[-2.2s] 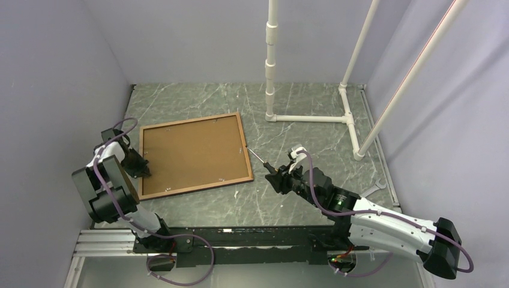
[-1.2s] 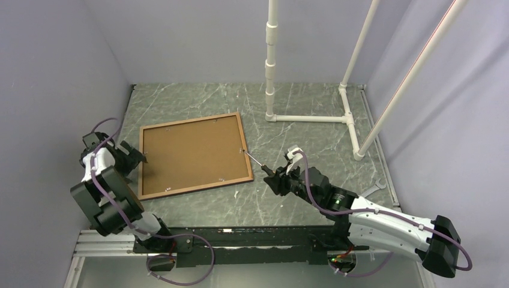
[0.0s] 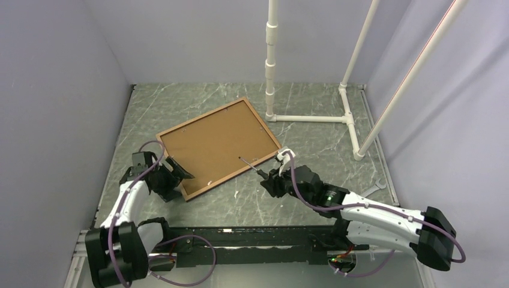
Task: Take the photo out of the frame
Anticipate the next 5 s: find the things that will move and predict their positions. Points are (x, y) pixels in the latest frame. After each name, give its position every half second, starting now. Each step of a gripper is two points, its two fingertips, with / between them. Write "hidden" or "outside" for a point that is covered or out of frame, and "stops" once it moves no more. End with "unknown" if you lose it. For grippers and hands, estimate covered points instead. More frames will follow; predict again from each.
black and yellow screwdriver: (259, 171) (232, 175) (199, 176) hidden hidden hidden hidden hidden hidden hidden hidden
robot's left gripper: (181, 193)/(193, 177) (155, 167)/(167, 151) (154, 160)/(166, 147) (157, 156)/(167, 147) (163, 152)/(166, 149) stops
robot's right gripper: (261, 182)/(266, 178) (234, 185)/(239, 181) (199, 184)/(204, 179) (195, 181)/(200, 177) (192, 181)/(198, 177) (188, 179)/(193, 175) (184, 176)/(189, 172) (187, 162)/(192, 158) (185, 172)/(190, 168) (183, 176)/(188, 172) (184, 177)/(190, 173)

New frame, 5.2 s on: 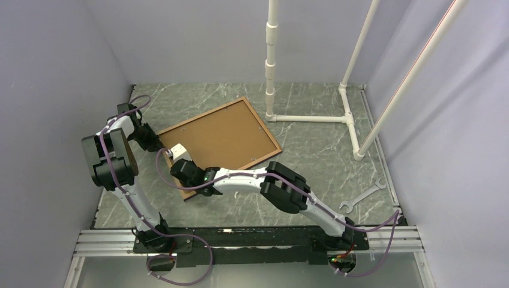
robot's left gripper: (163, 150)/(165, 148) (163, 150)/(165, 148) (163, 150)/(165, 148) (163, 150)/(165, 148) (163, 150)/(165, 148) (163, 150)/(165, 148) (163, 150)/(165, 148) (163, 150)/(165, 148) (159, 154)/(167, 146) (161, 145)/(172, 136) (182, 142)/(193, 136)
robot's right gripper: (184, 177)/(189, 173) (185, 172)/(191, 168) (189, 168)/(194, 164) (183, 175)/(188, 171) (183, 176)/(188, 172) (184, 176)/(189, 172) (184, 174)/(190, 170) (193, 171)/(199, 167) (276, 138)/(283, 138) (321, 167)/(328, 170) (329, 169)/(334, 173)

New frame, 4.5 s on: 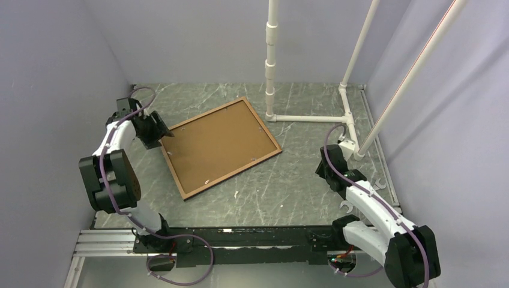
black and yellow screwdriver: hidden hidden hidden (333, 170) (333, 169) (340, 173) (348, 176) (348, 177) hidden hidden hidden
robot's left gripper: (162, 144)/(174, 135) (182, 142)/(193, 136) (185, 140)/(196, 135) (185, 140)/(196, 134) (185, 140)/(197, 134) (185, 140)/(196, 135) (186, 140)/(197, 134) (201, 139)/(212, 137) (234, 162)/(243, 171) (232, 170)/(238, 177) (234, 172)/(237, 176)
robot's right gripper: (322, 167)/(328, 170) (328, 169)/(334, 173) (326, 178)/(331, 182) (325, 177)/(334, 186) (314, 164)/(329, 173) (316, 169)/(333, 181) (315, 166)/(334, 178) (287, 163)/(307, 166) (294, 151)/(314, 154) (297, 158)/(317, 162) (298, 158)/(318, 162)

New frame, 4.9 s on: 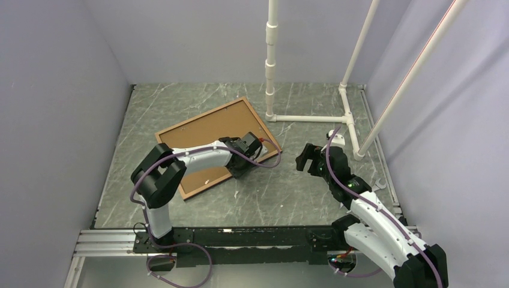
blue picture frame: (219, 147) (219, 147) (216, 152) (210, 160) (208, 163) (209, 163) (209, 164) (208, 165) (207, 166) (217, 166) (235, 174)
brown backing board: (219, 147) (219, 147) (216, 152) (210, 160) (208, 163) (209, 163) (209, 163) (208, 164) (207, 165) (217, 165) (235, 171)
robot's left gripper: (234, 172)/(237, 176) (234, 172)/(236, 175) (234, 179)/(234, 179) (231, 182)/(231, 182) (228, 183)/(228, 183) (227, 183)/(228, 183) (227, 183)/(227, 183) (227, 182)/(227, 182) (223, 182)/(225, 183) (186, 133)/(207, 142) (193, 147)/(211, 167)
robot's right gripper: (298, 158)/(318, 162) (296, 161)/(316, 164) (284, 165)/(303, 168) (274, 159)/(292, 158) (270, 155)/(286, 135) (264, 179)/(263, 156) (257, 177)/(252, 159) (248, 171)/(244, 158) (238, 163)/(237, 160) (247, 164)/(246, 160) (271, 171)/(269, 166)

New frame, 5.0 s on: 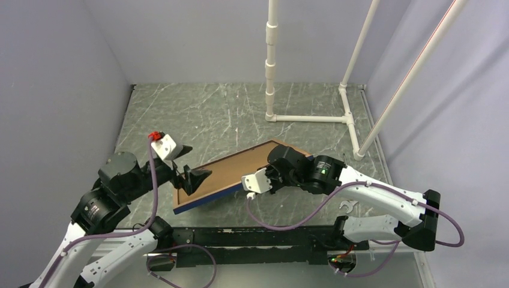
blue picture frame: (237, 174) (242, 176) (245, 175) (247, 167) (249, 153) (249, 149) (249, 144) (247, 138) (238, 142) (241, 173) (243, 185)
brown backing board: (237, 172) (242, 174) hidden hidden hidden hidden hidden hidden hidden (244, 194) (244, 194)
photo of person with balloons: hidden hidden hidden hidden (249, 154) (249, 150) (249, 145) (248, 139) (240, 142) (244, 183) (247, 198)
robot's left gripper: (194, 148)/(212, 169) (227, 151)/(236, 174) (218, 139)/(229, 163) (231, 151)/(237, 173) (226, 130)/(238, 146) (226, 113)/(237, 134) (220, 116)/(234, 136) (178, 112)/(203, 121) (172, 113)/(198, 116) (174, 114)/(200, 117) (177, 118)/(202, 121)
robot's right gripper: (272, 171)/(271, 166) (282, 174)/(281, 169) (285, 173)/(283, 168) (285, 166)/(284, 161) (279, 150)/(279, 145) (275, 142)/(274, 137) (273, 135)/(272, 130) (269, 121)/(269, 116) (255, 102)/(254, 96) (260, 151)/(259, 146) (260, 152)/(260, 146)

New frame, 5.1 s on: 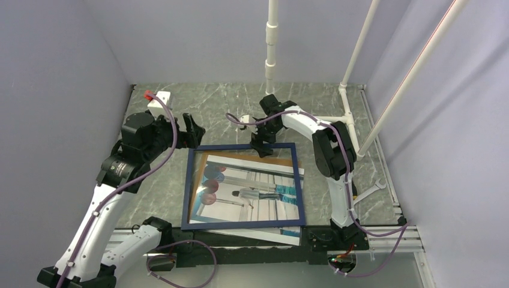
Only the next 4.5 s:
blue picture frame: (243, 185) (243, 185) (243, 185) (242, 185) (239, 181) (223, 164) (193, 137) (186, 123) (187, 117) (187, 112)
robot's left gripper: (180, 126)/(204, 129) (186, 143)/(208, 144) (192, 162)/(213, 161) (193, 166)/(212, 165) (192, 166)/(212, 165) (190, 166)/(210, 165) (183, 167)/(204, 166) (181, 165)/(202, 165) (181, 166)/(202, 165) (184, 171)/(204, 169)
robot's right gripper: (260, 157)/(261, 140) (273, 132)/(293, 120) (294, 179)/(308, 181) (295, 185)/(303, 186) (294, 186)/(299, 186) (276, 176)/(281, 176) (236, 143)/(240, 144) (234, 128)/(238, 129) (232, 119)/(236, 120) (231, 114)/(237, 115)

